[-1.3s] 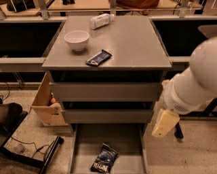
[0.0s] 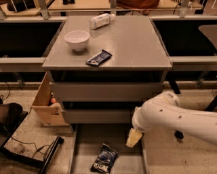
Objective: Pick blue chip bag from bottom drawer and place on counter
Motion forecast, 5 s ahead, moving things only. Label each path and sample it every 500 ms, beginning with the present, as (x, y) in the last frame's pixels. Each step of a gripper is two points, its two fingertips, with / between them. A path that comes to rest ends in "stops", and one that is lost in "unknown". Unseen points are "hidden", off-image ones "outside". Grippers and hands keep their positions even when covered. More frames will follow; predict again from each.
blue chip bag: (105, 159) (105, 159) (105, 159) (105, 159) (105, 159) (105, 159) (105, 159) (105, 159) (104, 159) (104, 159) (110, 157)
robot gripper with yellow fingers: (129, 145)/(136, 109) (125, 149)/(132, 115) (122, 153)/(129, 121) (119, 157)/(124, 127) (114, 161)/(118, 133) (111, 166)/(113, 138) (108, 167)/(110, 142) (106, 165)/(108, 145) (106, 161)/(107, 147) (106, 157)/(107, 150) (112, 152)/(112, 146)

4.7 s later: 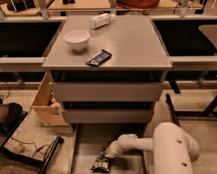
blue chip bag: (104, 159) (112, 155) (120, 151) (128, 146) (134, 139) (141, 132) (151, 117) (160, 98) (163, 83) (164, 75) (164, 63)
robot gripper with yellow fingers: (106, 156)/(107, 151) (114, 150)/(114, 144) (122, 144)/(122, 138) (129, 138)/(129, 131) (135, 131)/(135, 124) (141, 123)/(141, 116) (151, 108)/(151, 100) (160, 89)/(161, 81) (164, 73)/(165, 66) (165, 65)/(166, 58) (165, 53)/(166, 46)

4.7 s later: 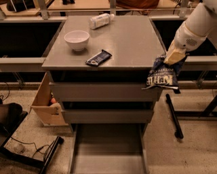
blue chip bag: (165, 72) (164, 58) (165, 42) (167, 25) (168, 20) (156, 16) (142, 15) (137, 18) (135, 19) (139, 28) (142, 36)
robot gripper with yellow fingers: (165, 62)/(166, 55) (165, 48)/(165, 42) (167, 33)/(168, 27) (171, 16)/(172, 10) (172, 11)/(174, 5) (160, 8)/(161, 3) (147, 8)/(148, 4) (142, 12)/(143, 8) (140, 13)/(142, 9) (137, 14)/(140, 10) (132, 17)/(139, 10)

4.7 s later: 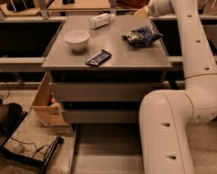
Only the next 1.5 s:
robot gripper with yellow fingers: (135, 16)/(139, 10) (131, 18)/(138, 11) outside outside

